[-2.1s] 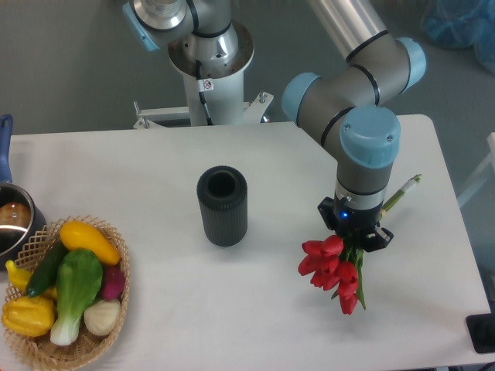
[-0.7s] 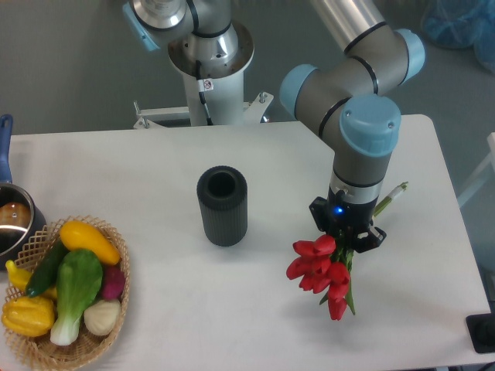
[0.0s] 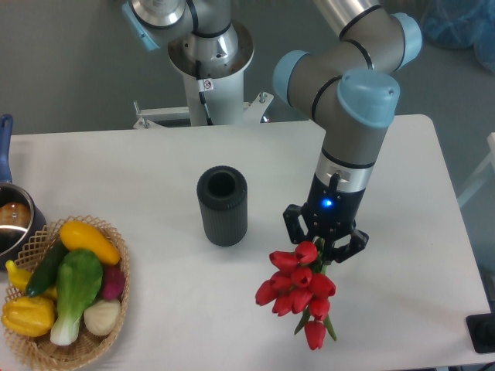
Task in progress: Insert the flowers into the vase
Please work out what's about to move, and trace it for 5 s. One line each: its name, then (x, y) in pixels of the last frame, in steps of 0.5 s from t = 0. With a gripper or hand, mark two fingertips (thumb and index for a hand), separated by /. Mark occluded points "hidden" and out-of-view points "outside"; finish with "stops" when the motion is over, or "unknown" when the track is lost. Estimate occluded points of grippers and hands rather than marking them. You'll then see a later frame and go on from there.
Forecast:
red tulip bouquet: (306, 278) (290, 282) (285, 273) (283, 257) (277, 223) (270, 189) (268, 161) (263, 143) (254, 131) (242, 119) (230, 111)
gripper: (321, 271)/(306, 264) (302, 280)/(285, 272) (299, 279)/(282, 268) (296, 265)/(275, 249) (285, 243)/(265, 225) (281, 206)/(260, 186) (280, 176)/(258, 157) (272, 162)/(251, 143) (266, 150)/(243, 131) (255, 137)/(233, 117) (245, 132)/(222, 111)

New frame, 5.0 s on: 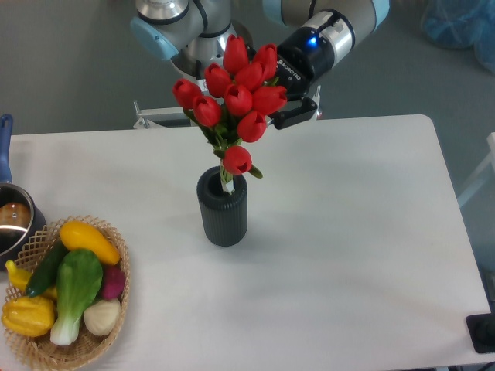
red tulip bouquet: (230, 111) (225, 111) (222, 120) (221, 129) (221, 138) (220, 145) (220, 152) (218, 161) (215, 169) (214, 174) (214, 177)
gripper: (245, 132)/(222, 111) (239, 130)/(217, 110) (236, 138)/(214, 118) (234, 144)/(213, 124) (235, 150)/(214, 131) (234, 155)/(214, 137) (233, 160)/(213, 141) (233, 167)/(212, 148) (232, 175)/(211, 156) (233, 180)/(212, 162) (233, 181)/(212, 163)

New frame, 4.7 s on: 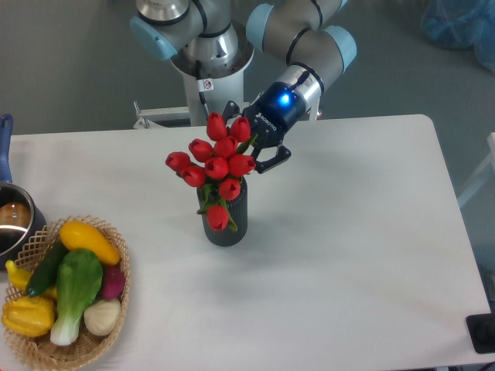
red tulip bouquet: (214, 175) (214, 178) (214, 182) (215, 185) (217, 183) (217, 182) (217, 182) (217, 182) (217, 182) (211, 188) (199, 198)
dark ribbed vase: (223, 206) (223, 206) (223, 206) (224, 206) (224, 206) (224, 206) (224, 206) (224, 206) (224, 206) (218, 211) (208, 218)
human hand: outside outside outside outside outside outside outside outside (181, 299)/(217, 284) (195, 241)/(248, 230) (189, 243)/(235, 228)
gripper: (232, 180)/(211, 162) (234, 182)/(212, 163) (240, 187)/(214, 165) (243, 188)/(215, 165) (253, 186)/(220, 162) (259, 183)/(219, 156) (278, 177)/(236, 154) (306, 168)/(261, 149) (337, 162)/(290, 146) (359, 171)/(314, 156) (366, 182)/(328, 163)

